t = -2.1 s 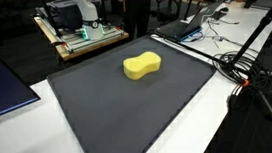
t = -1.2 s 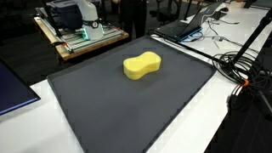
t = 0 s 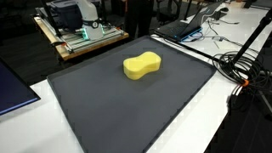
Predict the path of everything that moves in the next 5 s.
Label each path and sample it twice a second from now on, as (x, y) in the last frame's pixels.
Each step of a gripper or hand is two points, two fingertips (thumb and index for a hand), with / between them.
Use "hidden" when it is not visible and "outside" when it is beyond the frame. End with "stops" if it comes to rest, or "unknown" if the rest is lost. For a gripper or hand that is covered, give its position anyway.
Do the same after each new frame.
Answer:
human hand on the left: outside (127, 0)/(125, 3) (126, 0)/(124, 3) (123, 0)/(121, 2) outside outside (124, 1)/(122, 3) outside outside outside (121, 0)/(119, 3)
gripper: outside outside (141, 21)/(158, 19) (139, 39)/(155, 38) (137, 43)/(153, 42) (140, 47)/(157, 45) (132, 62)/(150, 59) (123, 74)/(142, 67) (118, 75)/(134, 67) (112, 68)/(126, 59) (110, 63)/(123, 55)

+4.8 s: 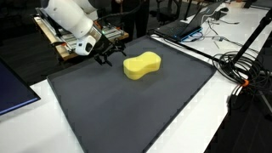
human hand on the left: (122, 0)/(119, 3) (121, 0)/(119, 3) (121, 0)/(119, 2) outside outside outside outside (122, 0)/(120, 3) (123, 0)/(121, 3) (125, 1)/(123, 3) (128, 1)/(125, 4)
gripper: (111, 65)/(124, 56) (109, 60)/(122, 52) (110, 53)/(123, 46) (115, 48)/(128, 41) (119, 46)/(132, 40) (127, 44)/(141, 39) (131, 33)/(145, 29) (133, 22)/(147, 20) (142, 18)/(154, 16) (156, 18)/(165, 17) (162, 20)/(168, 22)

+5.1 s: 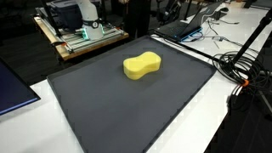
human hand on the left: (128, 1)/(125, 4) (129, 1)/(126, 4) (129, 1)/(126, 4) (129, 1)/(126, 4) (128, 1)/(125, 4) (127, 1)/(124, 4) (126, 1)/(123, 4) (124, 1)/(122, 3) (122, 0)/(120, 2) outside outside
gripper: (165, 20)/(170, 22) (175, 23)/(179, 26) (178, 33)/(184, 34) (177, 44)/(185, 43) (169, 53)/(181, 50) (164, 62)/(178, 56) (155, 57)/(168, 51) (146, 44)/(161, 39) (140, 43)/(155, 40) (140, 43)/(156, 40) (134, 54)/(148, 48)

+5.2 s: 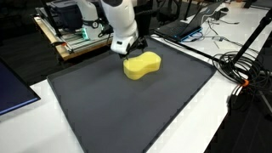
gripper: (127, 59)/(141, 53) (117, 64)/(130, 58) (121, 66)/(132, 60) (125, 67)/(130, 64) (128, 66)/(129, 65) (128, 66)/(129, 65) (128, 66)/(129, 65) (125, 67)/(131, 64) (118, 68)/(129, 62) (109, 67)/(121, 60) (109, 53)/(123, 47)

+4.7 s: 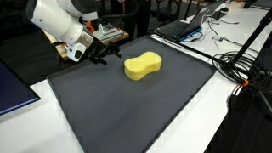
gripper: (106, 64)/(119, 58) (114, 47)/(130, 40) (130, 38)/(146, 34) (127, 40)/(144, 38) (129, 45)/(145, 43) (127, 54)/(144, 52) (123, 61)/(140, 58) (119, 64)/(137, 61) (117, 71)/(133, 67) (115, 75)/(129, 71) (111, 77)/(122, 70)

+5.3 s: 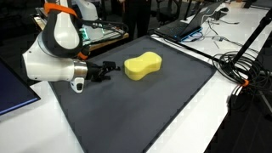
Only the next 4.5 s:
gripper: (110, 77)/(119, 70) (108, 75)/(115, 67) (107, 70)/(114, 61) (111, 62)/(118, 53) (113, 57)/(123, 50) (116, 49)/(128, 42) (126, 39)/(139, 34) (124, 40)/(138, 35) (114, 37)/(128, 38) (129, 18)/(142, 22)

